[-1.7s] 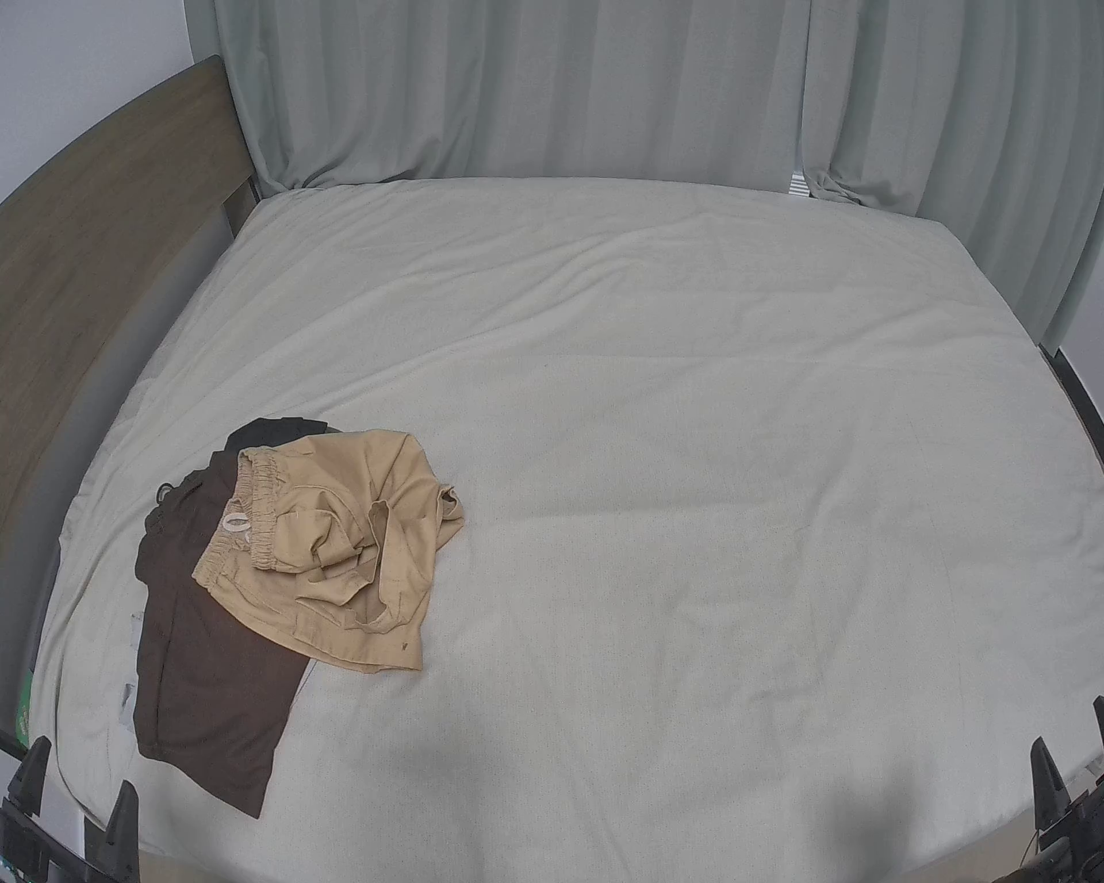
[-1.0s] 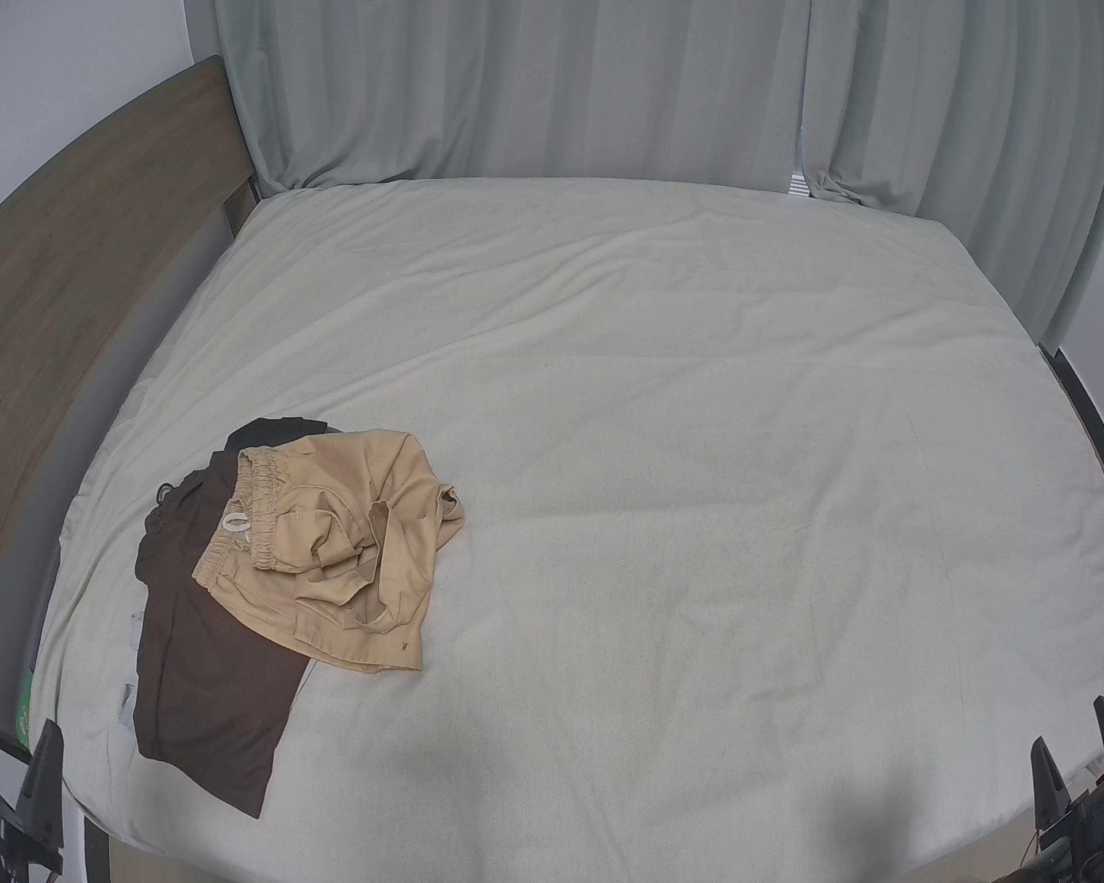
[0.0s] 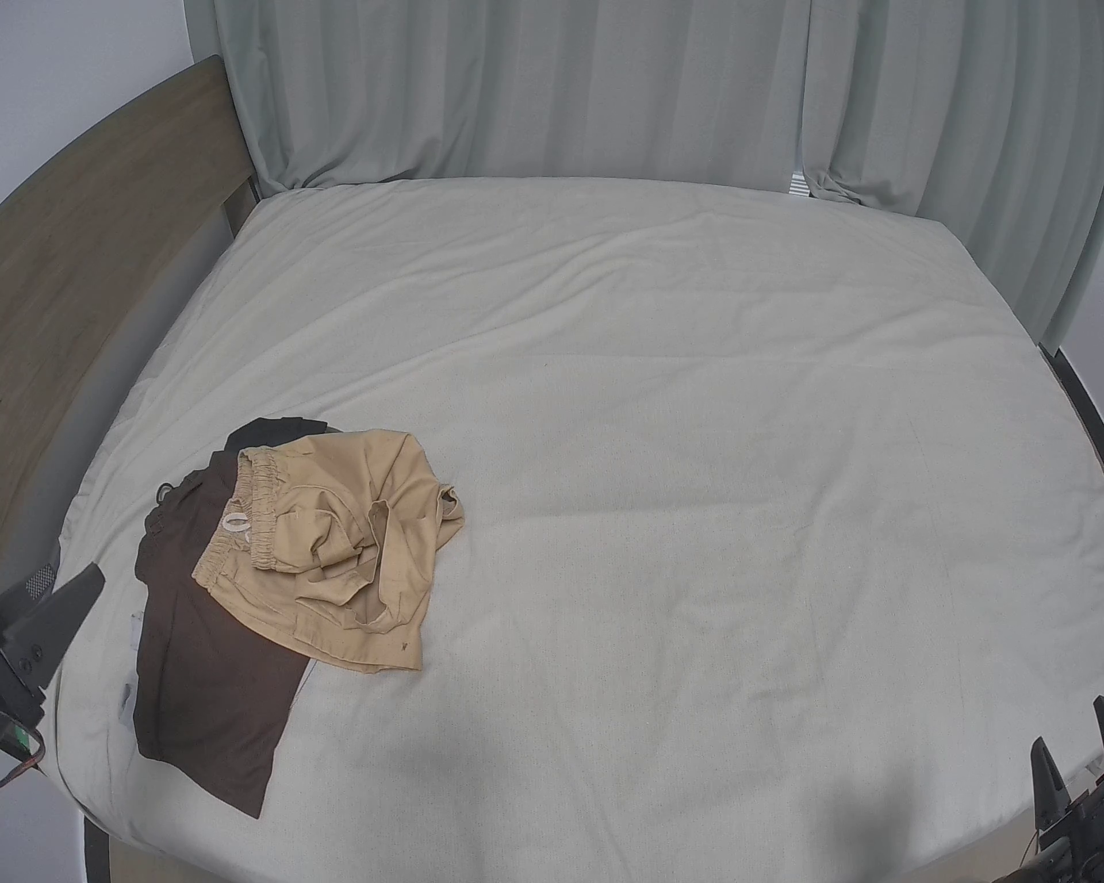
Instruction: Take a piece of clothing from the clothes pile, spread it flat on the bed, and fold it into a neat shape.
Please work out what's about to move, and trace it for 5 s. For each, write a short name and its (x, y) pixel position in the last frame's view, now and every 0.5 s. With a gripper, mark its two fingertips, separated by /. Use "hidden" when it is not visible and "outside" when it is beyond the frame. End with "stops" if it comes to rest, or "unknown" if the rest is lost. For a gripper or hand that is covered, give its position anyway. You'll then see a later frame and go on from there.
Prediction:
robot's left gripper: (48, 565)/(91, 569) (82, 552)/(133, 544) (116, 517)/(164, 498) (161, 497)/(210, 474) (201, 484)/(248, 460) (219, 495)/(264, 472) (233, 507)/(276, 483) (249, 512)/(288, 490) (275, 513)/(310, 490) (286, 499)/(320, 480) (303, 511)/(330, 498)

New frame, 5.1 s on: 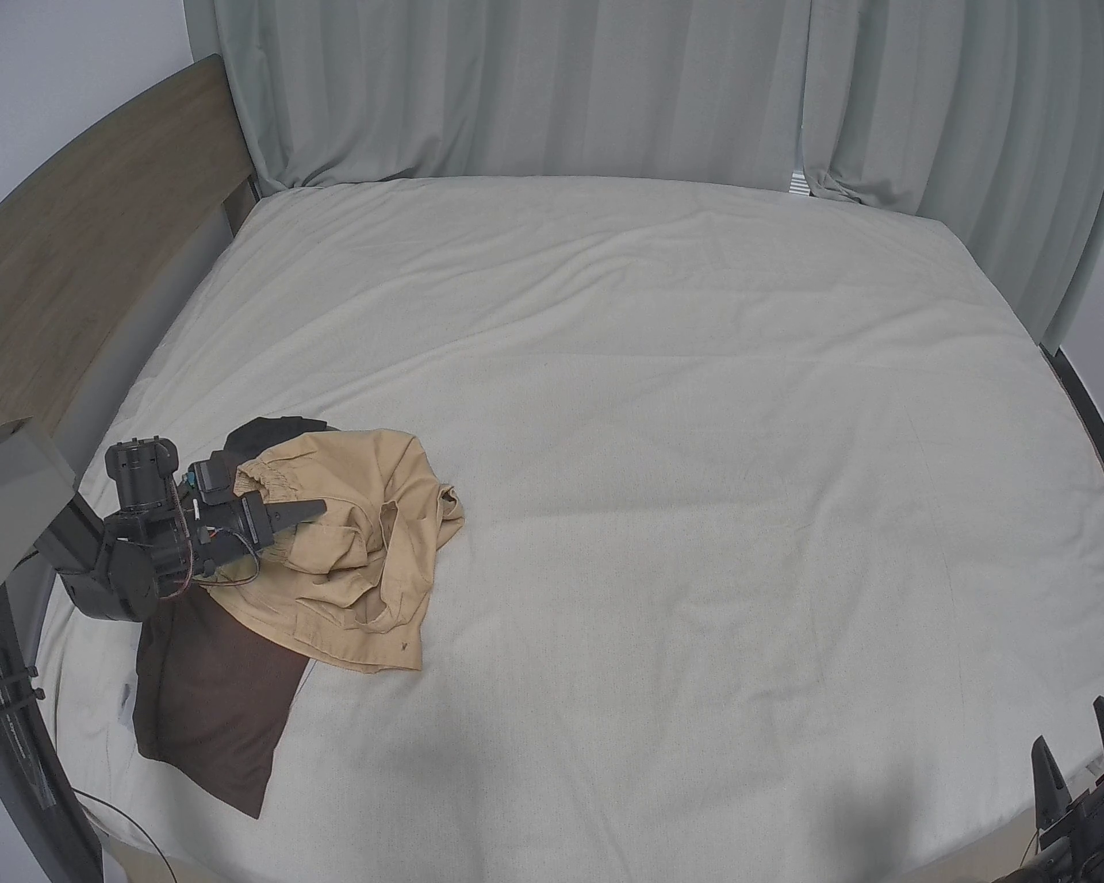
tan drawstring shorts: (336, 548) (337, 545) (338, 543) (339, 543) (340, 543) (376, 543) (412, 543) (448, 543) (518, 556) (596, 572) (710, 606)
robot's left gripper: (308, 510)/(322, 503) (308, 507)/(310, 506) (275, 465)/(276, 463) (257, 458)/(259, 456) (254, 462)/(256, 460) (276, 456)/(278, 454) (324, 426)/(326, 422) (397, 330)/(399, 324) (505, 288)/(508, 280) (693, 349)/(697, 342) (859, 382)/(864, 376)

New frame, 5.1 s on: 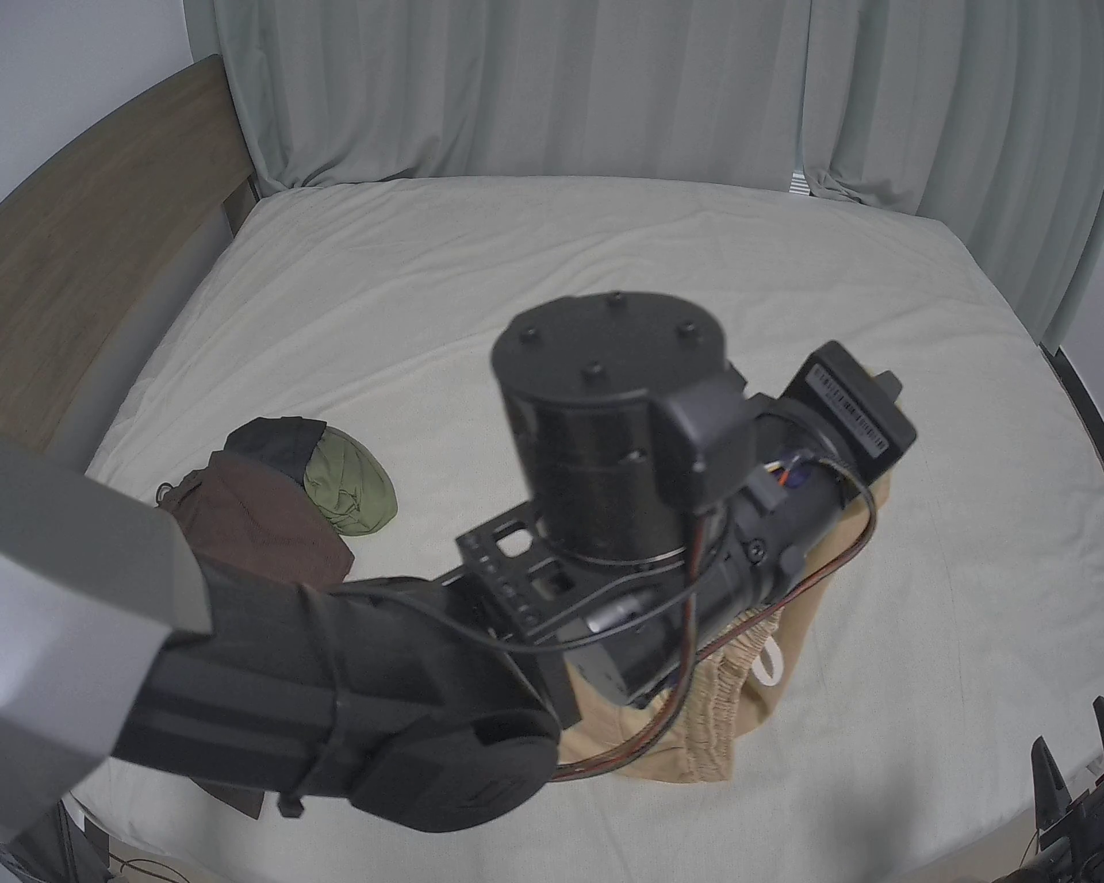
tan drawstring shorts: (733, 612) (813, 575) (751, 590) (677, 607) (616, 622) (609, 625) (600, 630) stops
robot's left gripper: (888, 382)/(893, 376) (976, 228)/(980, 220) (791, 396)/(796, 390) (576, 444)/(580, 442) (472, 499)/(476, 498) (427, 524)/(430, 524) (400, 536)/(403, 535) (395, 538)/(398, 538) (398, 541)/(401, 540) (403, 539)/(406, 538) (405, 533)/(408, 533)
robot's right gripper: (1043, 734)/(1099, 696) (1043, 734)/(1099, 696) (1043, 734)/(1099, 696) (1043, 734)/(1099, 696) (1043, 734)/(1099, 696) (1041, 736)/(1099, 696) (1041, 736)/(1099, 696) (1042, 735)/(1099, 696) (1102, 677)/outside (1094, 627)/outside (1023, 659)/(1038, 629)

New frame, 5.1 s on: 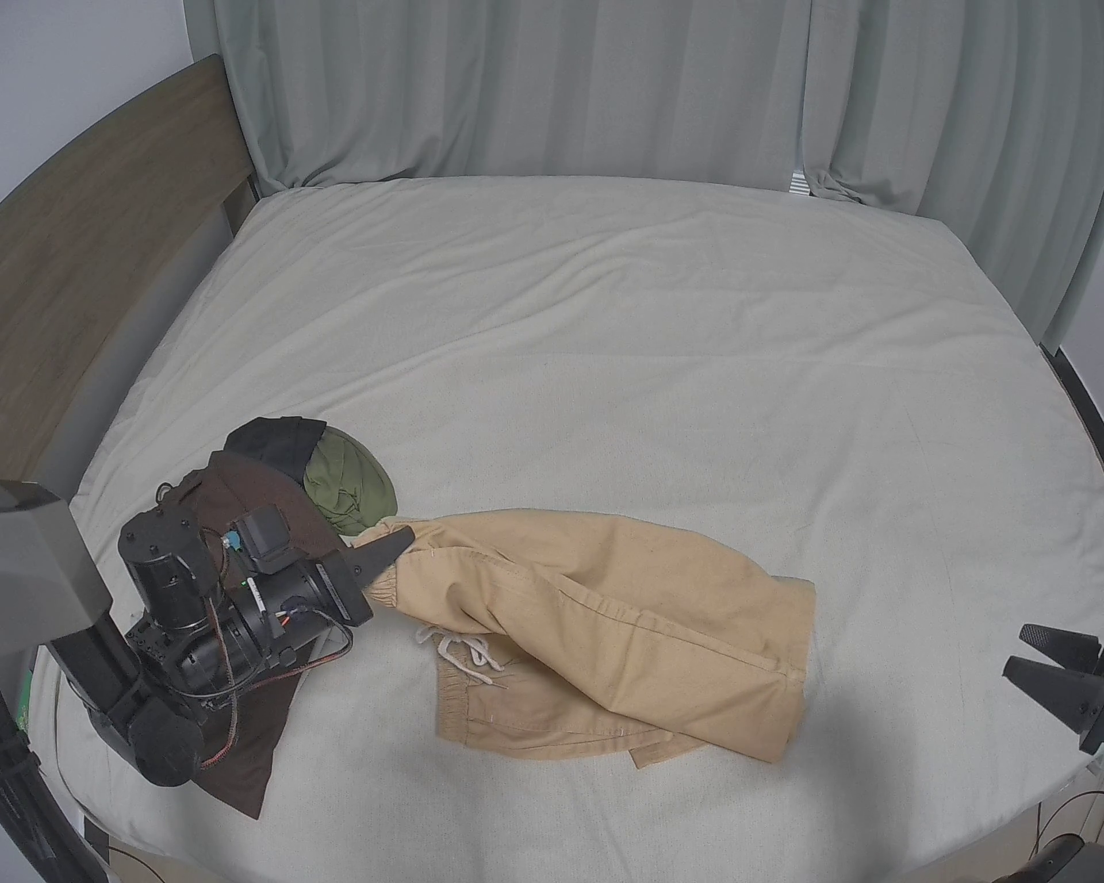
robot's right gripper: (1013, 656)/(1028, 625) (936, 585)/(960, 566) (875, 611)/(902, 606) (848, 621)/(880, 623) (821, 638)/(855, 645) (796, 654)/(831, 660) (767, 669)/(799, 682) (741, 674)/(775, 683) (749, 646)/(781, 651) (729, 659)/(763, 662) (744, 654)/(749, 655)

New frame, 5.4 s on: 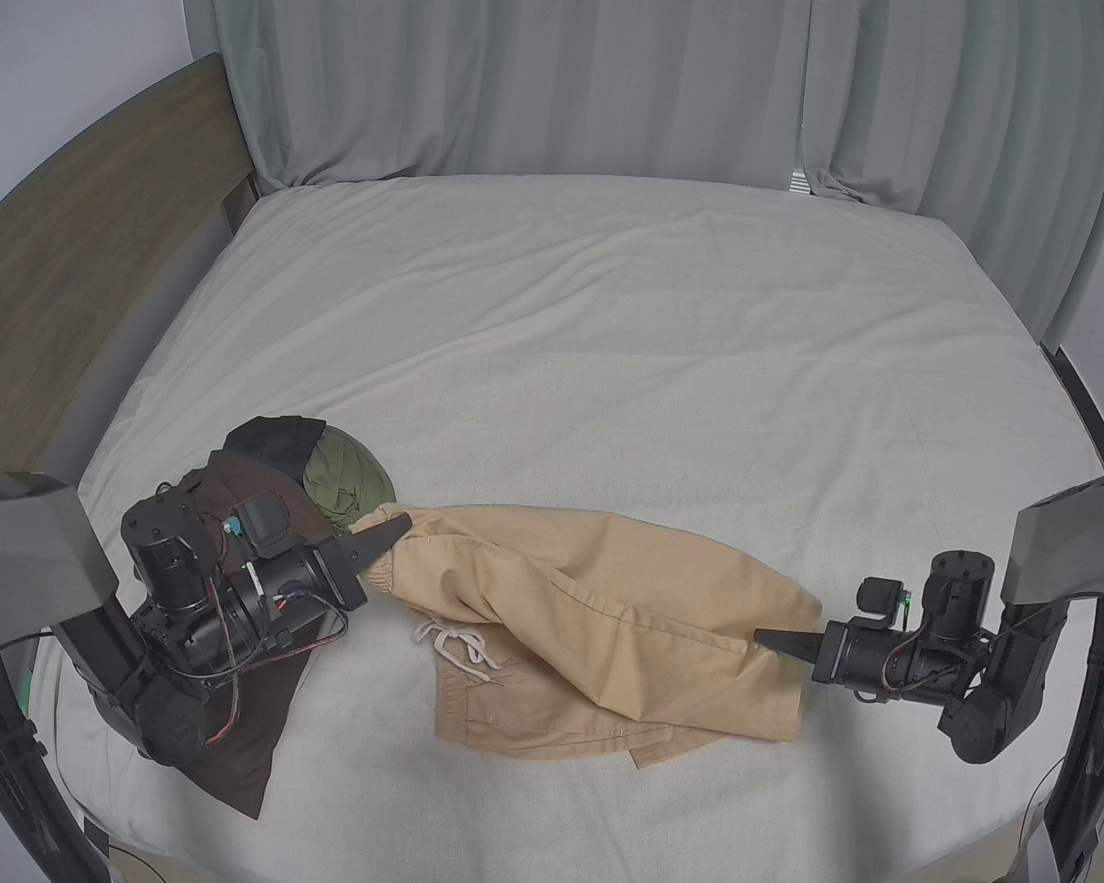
tan drawstring shorts: (595, 623) (579, 604) (568, 588) (568, 577) (572, 565) (576, 553) (576, 547) (572, 544) (565, 542) stops
robot's left gripper: (403, 520)/(406, 520) (366, 464)/(368, 464) (344, 440)/(346, 440) (332, 431)/(333, 431) (316, 419)/(317, 420) (304, 417)/(305, 418) (302, 419)/(303, 419) (315, 418)/(316, 418) (335, 404)/(337, 403) (353, 396)/(355, 395) (371, 395)/(372, 394)
robot's right gripper: (758, 631)/(759, 631) (787, 569)/(789, 569) (811, 520)/(811, 520) (834, 477)/(834, 478) (851, 451)/(851, 452) (866, 435)/(866, 436) (861, 435)/(862, 436) (838, 394)/(839, 395) (810, 379)/(811, 380) (786, 361)/(786, 362) (767, 365)/(768, 366)

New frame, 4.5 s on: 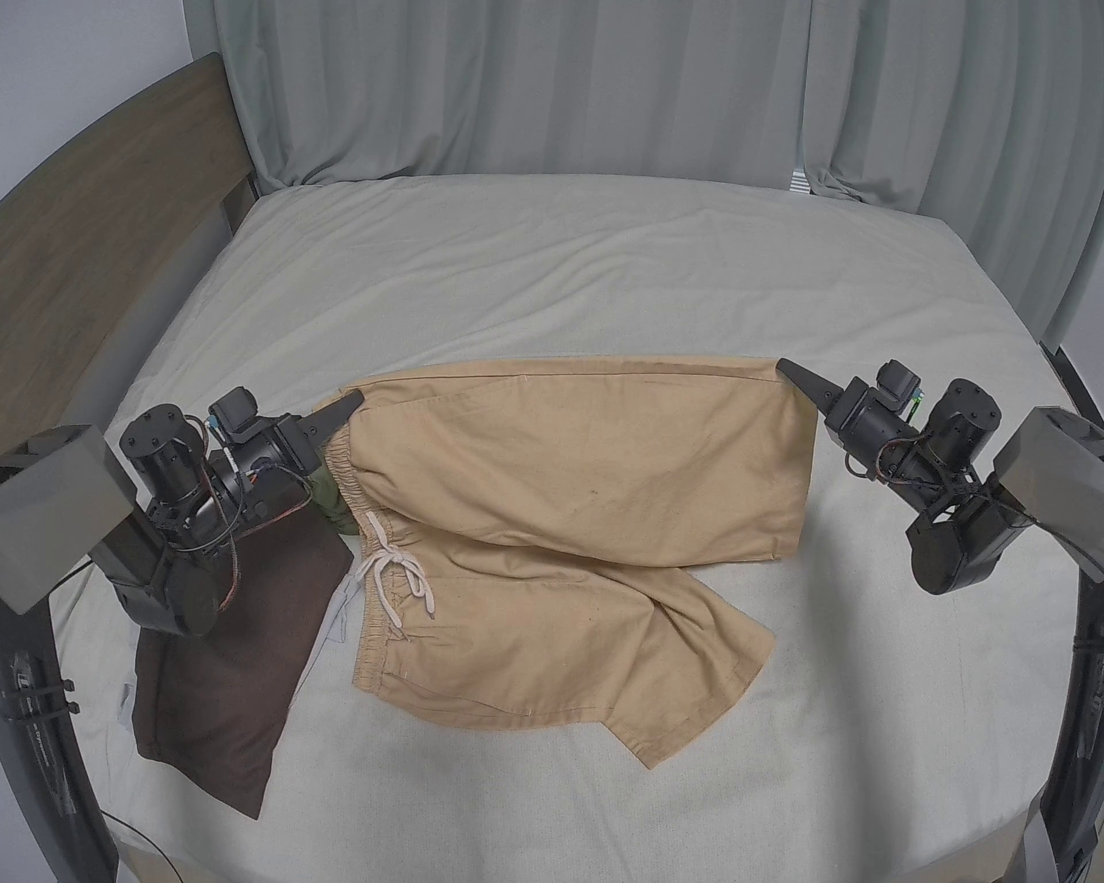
tan drawstring shorts: (562, 536) (562, 540) (562, 542) (557, 566) (552, 566) (553, 571) stops
robot's left gripper: (353, 396)/(355, 395) (371, 395)/(372, 394) (375, 398)/(392, 375) (381, 409)/(400, 369) (332, 405)/(350, 357) (305, 421)/(326, 377) (306, 490)/(343, 497) (309, 508)/(348, 521) (317, 525)/(356, 538) (319, 527)/(358, 540) (323, 532)/(364, 550)
robot's right gripper: (786, 361)/(786, 362) (767, 365)/(768, 366) (764, 353)/(772, 363) (781, 373)/(797, 399) (808, 408)/(822, 441) (810, 474)/(823, 510) (795, 513)/(812, 548) (768, 570)/(799, 599) (740, 606)/(770, 637) (727, 590)/(753, 631) (733, 580)/(755, 618)

